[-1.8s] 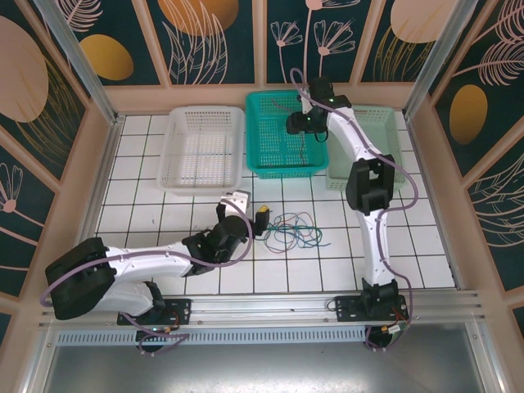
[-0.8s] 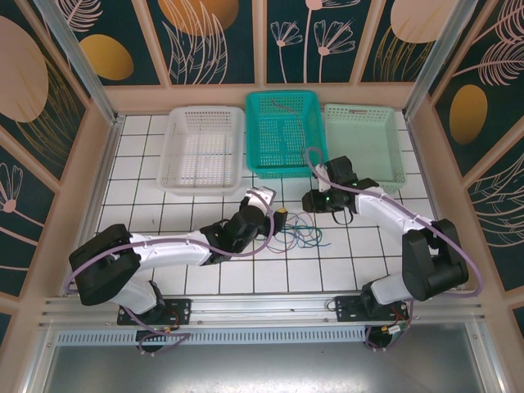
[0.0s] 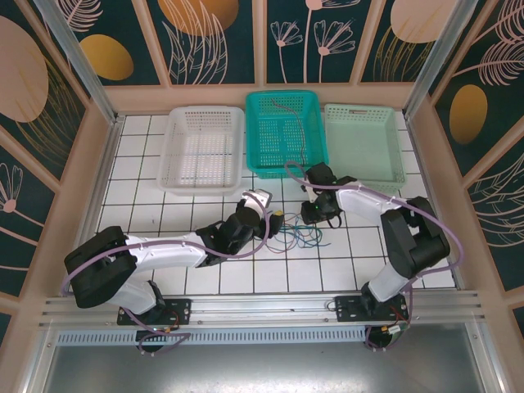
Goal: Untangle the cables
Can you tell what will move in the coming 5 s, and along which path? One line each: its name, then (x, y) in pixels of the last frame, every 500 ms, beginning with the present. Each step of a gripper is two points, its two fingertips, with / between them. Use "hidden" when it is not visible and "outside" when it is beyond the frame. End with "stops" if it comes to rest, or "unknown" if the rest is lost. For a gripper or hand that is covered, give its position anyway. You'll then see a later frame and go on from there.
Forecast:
red cable: (287, 232) (286, 230) (288, 226) (290, 220) (293, 215) (296, 209) (298, 205) (293, 183) (286, 166) (282, 160) (276, 154)
robot's left gripper: (258, 202)/(279, 212) (258, 202)/(279, 212) (257, 203)/(278, 212) (256, 201)/(277, 210) (268, 192)/(288, 205) (285, 184)/(299, 196) (299, 189)/(299, 189) (285, 171)/(285, 171) (276, 159)/(276, 159) (272, 147)/(272, 148) (266, 133)/(267, 133)
robot's right gripper: (308, 218)/(316, 216) (304, 213)/(313, 211) (306, 212)/(307, 212) (313, 203)/(313, 203) (305, 192)/(305, 192) (306, 187)/(306, 187) (310, 186)/(310, 186) (333, 173)/(362, 173) (304, 204)/(322, 206) (291, 216)/(302, 217) (297, 222)/(302, 222)

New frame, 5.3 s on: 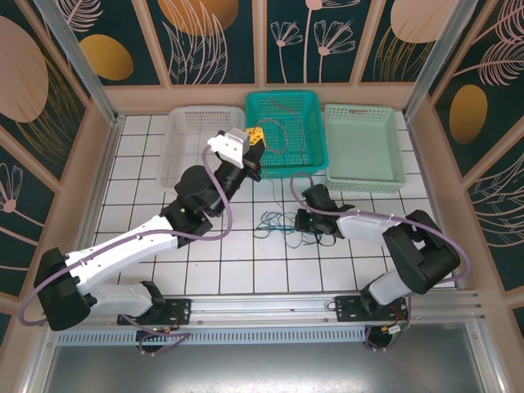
red cable: (270, 151) (264, 153) (274, 159) (283, 160) (278, 129) (288, 103) (282, 130) stops
blue cable: (298, 229) (298, 229) (298, 229) (298, 229) (298, 229) (298, 229) (298, 229) (298, 229) (298, 229) (295, 226) (291, 215)
robot's left gripper: (260, 129)/(260, 129) (258, 126)/(258, 126) (269, 136)/(270, 136) (280, 139)/(280, 139) (270, 104)/(271, 104) (280, 82)/(280, 82) (270, 99)/(289, 106) (248, 97)/(277, 105) (231, 134)/(260, 141) (224, 140)/(253, 146) (238, 152)/(260, 160)
robot's right gripper: (299, 222)/(302, 222) (295, 209)/(310, 210) (308, 165)/(327, 165) (304, 153)/(320, 151) (310, 157)/(327, 159) (308, 190)/(324, 193) (305, 203)/(321, 206) (289, 210)/(303, 212) (287, 222)/(298, 223) (293, 215)/(293, 215) (292, 184)/(292, 184)

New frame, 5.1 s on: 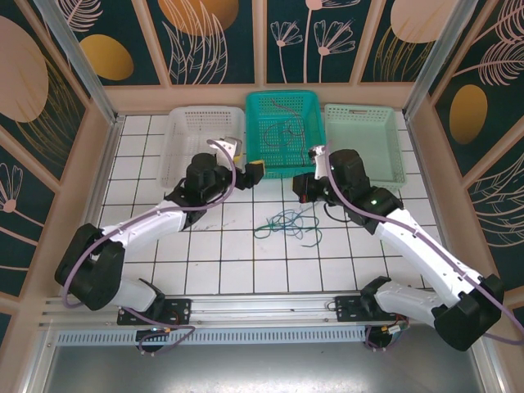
blue cable: (291, 212) (289, 185) (303, 178) (328, 171) (349, 163) (346, 159) (348, 160) stops
robot's left gripper: (242, 154)/(262, 162) (254, 156)/(270, 167) (261, 159)/(274, 172) (254, 160)/(273, 175) (249, 161)/(270, 175) (247, 165)/(268, 178) (245, 175)/(267, 187) (250, 187)/(267, 196) (260, 206)/(273, 214) (256, 222)/(267, 230) (255, 226)/(264, 233)
robot's right gripper: (293, 181)/(293, 181) (294, 162)/(294, 162) (309, 151)/(310, 151) (340, 143)/(340, 143) (354, 148)/(354, 148) (352, 145)/(352, 145) (345, 143)/(362, 145) (335, 151)/(352, 153) (305, 190)/(319, 191) (301, 207)/(314, 209) (301, 206)/(314, 208)

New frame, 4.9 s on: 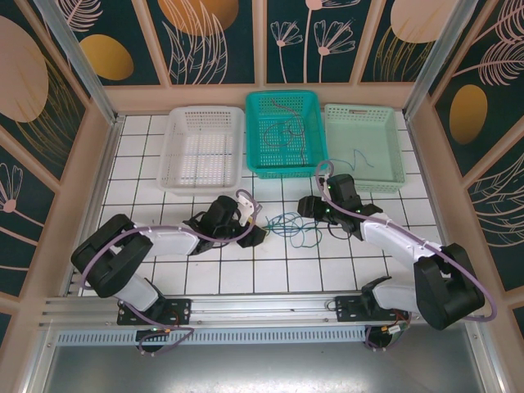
blue cable: (296, 223) (296, 223) (295, 224) (295, 216) (296, 212) (296, 209) (295, 207) (294, 206) (294, 211) (294, 215) (294, 218)
green cable: (288, 232) (288, 232) (287, 221) (280, 198) (273, 193) (270, 189) (269, 185) (269, 183) (270, 189) (272, 194) (272, 198)
green cable: (283, 228) (283, 228) (281, 226) (278, 205) (275, 207) (273, 207) (272, 206) (271, 206) (272, 209) (273, 211) (273, 213)
robot's left gripper: (255, 224)/(265, 232) (259, 227)/(264, 232) (265, 221)/(265, 221) (259, 200)/(259, 200) (252, 190)/(252, 190) (241, 171)/(242, 171) (241, 172)/(241, 172) (248, 179)/(248, 179) (253, 189)/(253, 189) stops
robot's right gripper: (301, 206)/(314, 208) (302, 205)/(316, 208) (302, 209)/(317, 212) (298, 217)/(312, 219) (303, 215)/(317, 218) (309, 206)/(324, 207) (312, 209)/(329, 210) (310, 203)/(329, 203) (305, 196)/(320, 198) (296, 195)/(310, 199) (294, 203)/(305, 207)

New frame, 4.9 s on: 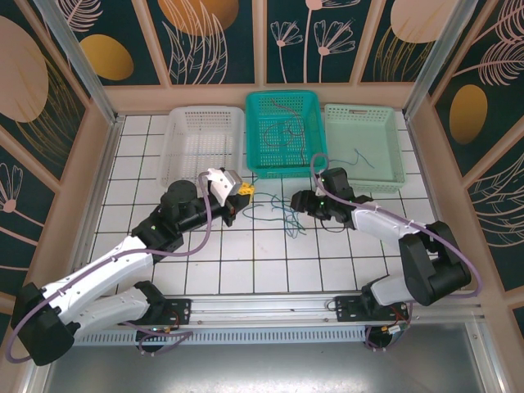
blue cable: (294, 219) (294, 216) (293, 213) (293, 210) (295, 207) (299, 207) (310, 204) (313, 216) (313, 224) stops
green cable: (273, 199) (271, 193) (270, 186) (269, 180) (269, 179) (270, 177) (270, 175) (269, 177) (269, 179) (271, 184) (272, 188)
green cable: (273, 214) (272, 211) (271, 208) (269, 205) (269, 204) (274, 203) (279, 197) (283, 203) stops
robot's left gripper: (253, 189)/(254, 189) (247, 182)/(247, 182) (242, 179)/(243, 179) (245, 172)/(245, 172) (247, 169)/(247, 169) (247, 169)/(247, 169) (241, 169)/(241, 169) (237, 174)/(238, 175) (240, 175)/(240, 175) (248, 184)/(248, 184) (250, 185)/(250, 185)
robot's right gripper: (293, 203)/(305, 207) (303, 212)/(304, 212) (306, 216)/(312, 217) (302, 217)/(314, 217) (292, 218)/(308, 218) (294, 213)/(295, 213) (311, 207)/(311, 207) (319, 219)/(319, 219) (312, 220)/(332, 223) (313, 195)/(332, 194) (291, 207)/(306, 204)

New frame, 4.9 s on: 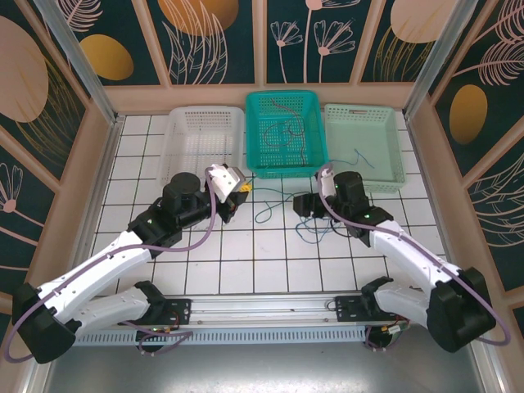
green cable: (273, 189) (271, 185) (268, 181) (264, 179) (251, 178) (239, 176) (256, 183) (268, 194) (273, 198) stops
robot's left gripper: (250, 186)/(250, 186) (248, 183)/(248, 183) (243, 175)/(243, 175) (237, 173)/(237, 173) (229, 168)/(230, 168) (217, 165)/(217, 165) (228, 158)/(228, 159) (251, 167)/(251, 168) (255, 170)/(256, 171) (258, 170)/(259, 170) (262, 170)/(262, 170)
robot's right gripper: (295, 200)/(311, 197) (294, 211)/(299, 210) (296, 218)/(297, 218) (306, 211)/(307, 211) (297, 219)/(297, 218) (277, 236)/(277, 236) (306, 202)/(324, 197) (300, 169)/(315, 169) (283, 148)/(287, 154) (271, 142)/(272, 151) (265, 145)/(267, 152)

